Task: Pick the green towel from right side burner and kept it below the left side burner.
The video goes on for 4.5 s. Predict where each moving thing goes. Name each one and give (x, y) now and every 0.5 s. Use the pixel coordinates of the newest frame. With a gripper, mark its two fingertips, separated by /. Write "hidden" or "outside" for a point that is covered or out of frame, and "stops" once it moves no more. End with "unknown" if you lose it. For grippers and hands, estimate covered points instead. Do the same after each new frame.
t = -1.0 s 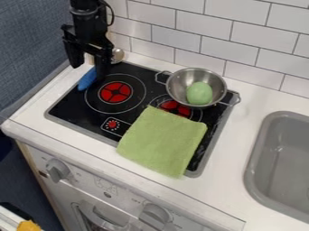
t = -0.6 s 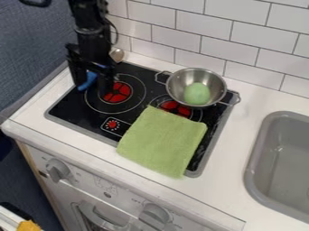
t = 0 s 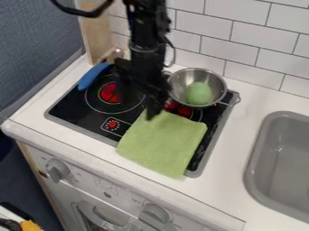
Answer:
green towel: (162, 141) (162, 141) (162, 141) (162, 142) (160, 140) (131, 129) (101, 119) (86, 116) (74, 125) (75, 125)
black robot gripper: (123, 101)/(150, 119) (140, 112)/(171, 127) (147, 124)/(177, 141) (148, 128)/(176, 143) (146, 125)/(172, 141) (119, 116)/(143, 131) (91, 106)/(114, 120) (75, 103)/(98, 117) (59, 104)/(86, 117) (68, 103)/(96, 118)

